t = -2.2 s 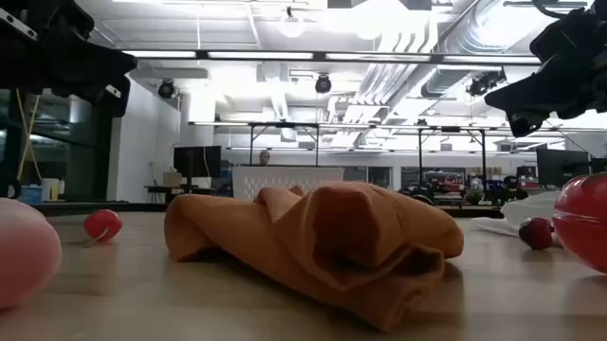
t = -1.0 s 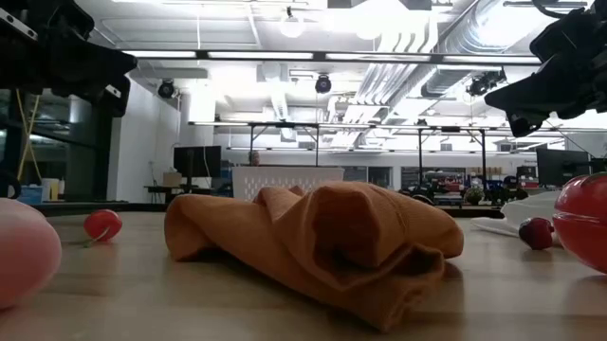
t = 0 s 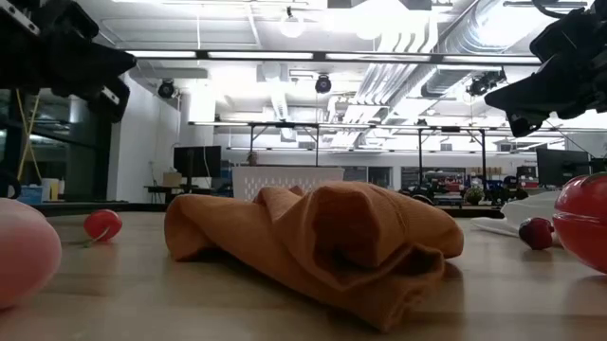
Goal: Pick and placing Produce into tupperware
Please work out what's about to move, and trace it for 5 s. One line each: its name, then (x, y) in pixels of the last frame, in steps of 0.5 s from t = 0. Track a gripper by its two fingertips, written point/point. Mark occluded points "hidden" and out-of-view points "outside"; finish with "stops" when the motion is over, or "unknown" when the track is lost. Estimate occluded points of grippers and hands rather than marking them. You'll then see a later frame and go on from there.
robot's left gripper: (130, 44)/(130, 44) (132, 42)/(132, 42) (135, 45)/(135, 45) (155, 59)/(155, 59) (153, 56)/(153, 56) (144, 47)/(144, 47) stops
robot's right gripper: (487, 100)/(487, 100) (487, 97)/(487, 97) (478, 27)/(478, 27) outside outside/(424, 1) (370, 59)/(384, 72) (392, 134)/(405, 135) (409, 161)/(423, 163) (412, 162)/(426, 166) (414, 185)/(426, 187) (413, 204)/(424, 205)

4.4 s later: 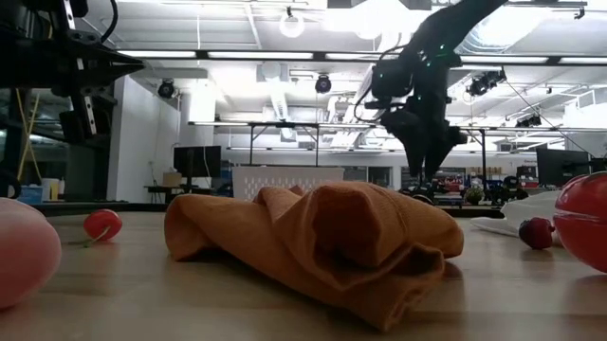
robot's right gripper: (414, 179)/(426, 182) (412, 201)/(423, 202) (410, 205)/(421, 206) (407, 204)/(418, 206) (411, 205)/(423, 207) (409, 205)/(421, 207) (413, 215)/(425, 217) (412, 222)/(424, 223) (413, 222)/(422, 222) (414, 222)/(421, 222) (413, 193)/(421, 195)

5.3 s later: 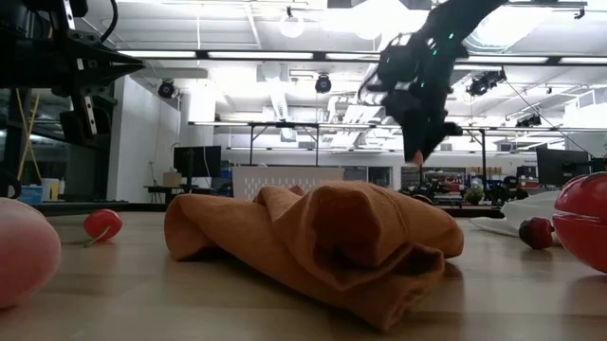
small pinkish-red fruit: (415, 158) (415, 98) (415, 48) hidden hidden hidden hidden hidden (307, 124) (308, 162) hidden
robot's right gripper: (407, 159)/(415, 163) (405, 95)/(412, 102) (407, 30)/(412, 41) outside outside outside (320, 14)/(324, 23) (307, 79)/(312, 86) (298, 129)/(304, 134) (303, 172)/(310, 175) (306, 178)/(312, 181)

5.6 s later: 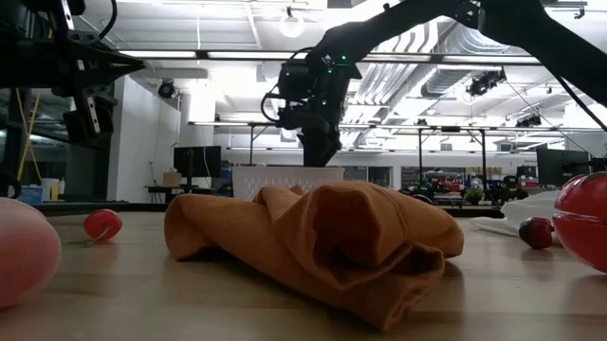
robot's right gripper: (307, 179)/(310, 180) (307, 179)/(309, 180) (310, 192)/(312, 193) (311, 195)/(314, 196) (311, 194)/(314, 195) (298, 147)/(303, 150) (313, 134)/(318, 141) (287, 66)/(293, 75) outside outside outside

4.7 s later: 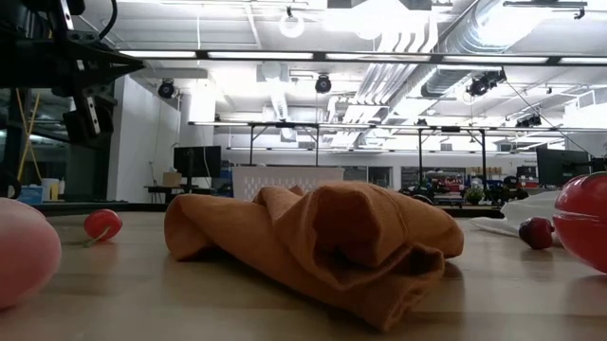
robot's right gripper: outside outside (396, 15)/(399, 29) (409, 82)/(413, 94) (416, 132)/(422, 141) (418, 140)/(425, 150) (419, 167)/(424, 172) (422, 178)/(429, 182) (425, 195)/(430, 197) (412, 201)/(417, 204) (411, 201)/(416, 204)

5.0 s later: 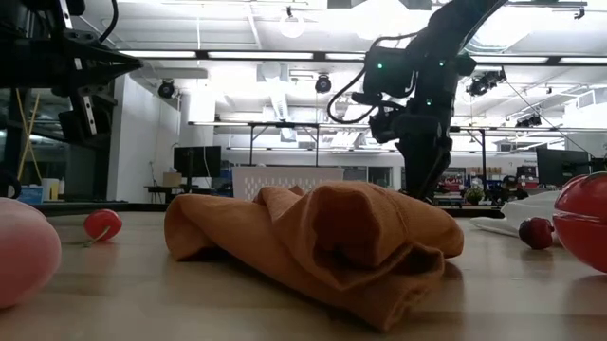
small pinkish-red fruit: hidden hidden hidden hidden hidden (359, 161) (317, 95) (316, 53) (330, 59) (336, 77) (323, 85)
robot's right gripper: (411, 201)/(416, 204) (419, 213)/(423, 216) (420, 221)/(424, 223) (420, 221)/(423, 223) (417, 220)/(420, 222) (362, 170)/(367, 175) (310, 89)/(315, 98) (303, 32)/(308, 41) (326, 60)/(332, 65) (330, 65)/(336, 70) (309, 103)/(313, 107)

